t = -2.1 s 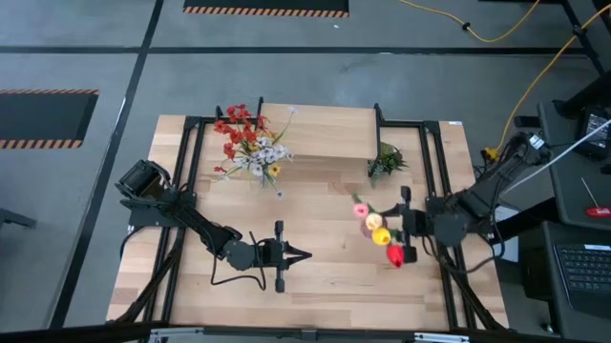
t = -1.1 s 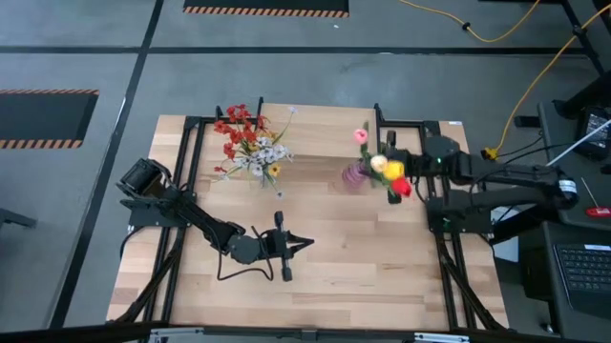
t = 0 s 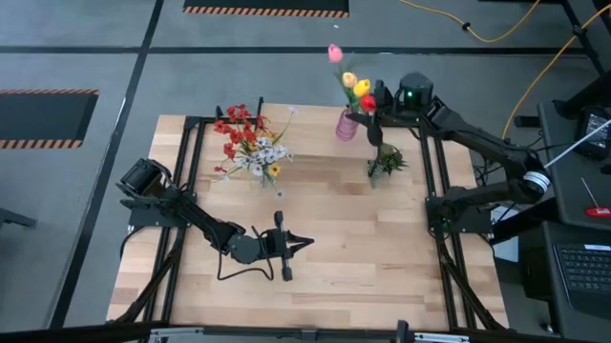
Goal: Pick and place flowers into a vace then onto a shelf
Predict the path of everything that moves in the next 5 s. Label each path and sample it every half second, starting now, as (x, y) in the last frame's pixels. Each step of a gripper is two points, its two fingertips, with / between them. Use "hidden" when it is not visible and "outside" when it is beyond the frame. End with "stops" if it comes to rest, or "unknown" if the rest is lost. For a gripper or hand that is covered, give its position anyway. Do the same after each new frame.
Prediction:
robot's left gripper: (314, 240)/(314, 241) (314, 241)/(314, 241) (314, 241)/(314, 241) (314, 241)/(314, 241) (314, 241)/(314, 241) (314, 241)/(314, 241) (313, 244)/(313, 245) (302, 244)/(302, 244) (279, 227)/(279, 227) (287, 223)/(289, 227) (267, 212)/(267, 212)
robot's right gripper: (346, 116)/(347, 109) (346, 115)/(347, 108) (345, 117)/(347, 111) (346, 115)/(347, 109) (345, 117)/(347, 108) (346, 119)/(350, 104) (358, 118)/(363, 104) (365, 127)/(366, 124) (359, 156)/(359, 156) (359, 173)/(359, 173) (358, 178)/(358, 178)

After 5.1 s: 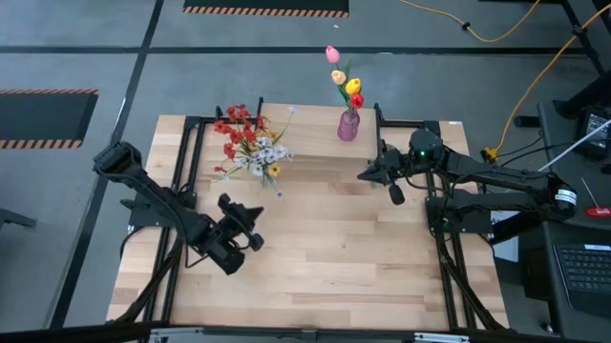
clear vase with red and white flowers: (253, 150) (253, 150) (253, 150) (253, 150) (253, 150) (254, 150) (259, 152) (268, 156) (269, 144) (269, 133) (268, 119)
robot's left gripper: (264, 208)/(264, 209) (258, 197)/(263, 202) (251, 181)/(261, 189) (257, 179)/(267, 186) (257, 171)/(267, 178) (261, 163)/(271, 169) (266, 163)/(271, 166) (276, 175)/(280, 179) (280, 176)/(284, 181) (278, 165)/(283, 170) (282, 138)/(287, 143)
robot's right gripper: (358, 178)/(358, 178) (358, 178)/(358, 178) (358, 188)/(358, 188) (358, 189)/(358, 188) (358, 189)/(358, 189) (352, 191)/(352, 190) (352, 190)/(352, 190) (352, 190)/(352, 190) (353, 203)/(353, 203) (354, 210)/(354, 209) (354, 210)/(354, 209)

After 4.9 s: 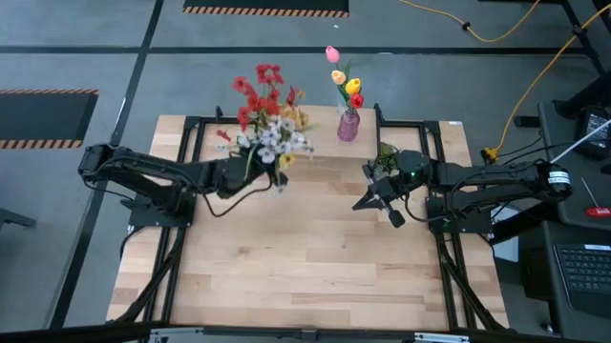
clear vase with red and white flowers: (269, 124) (264, 98) (267, 85) stops
robot's left gripper: (282, 144)/(287, 149) (275, 121)/(281, 125) (273, 107)/(280, 111) (276, 105)/(282, 107) (277, 104)/(284, 107) (275, 103)/(288, 110) (271, 105)/(285, 112) (265, 106)/(279, 114) (263, 112)/(278, 121) (275, 165)/(281, 173) (271, 184)/(271, 184)
robot's right gripper: (354, 210)/(354, 209) (354, 210)/(354, 209) (354, 210)/(354, 210) (355, 211)/(355, 211) (355, 211)/(355, 211) (355, 211)/(355, 211) (355, 211)/(355, 211) (355, 211)/(355, 211) (355, 211)/(355, 211) (356, 209)/(356, 209) (370, 202)/(370, 201)

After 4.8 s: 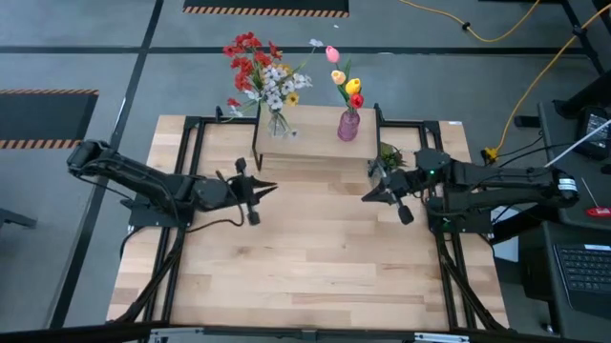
robot's left gripper: (278, 183)/(279, 185) (256, 182)/(256, 182) (242, 178)/(242, 178) stops
robot's right gripper: (362, 200)/(362, 200) (374, 203)/(374, 203) (386, 200)/(385, 200) (392, 199)/(392, 199) (388, 201)/(387, 200) (386, 201)/(386, 201) (386, 201)/(386, 201) (386, 201)/(386, 201) (386, 201)/(386, 201) (385, 204)/(385, 204) (385, 206)/(385, 206)

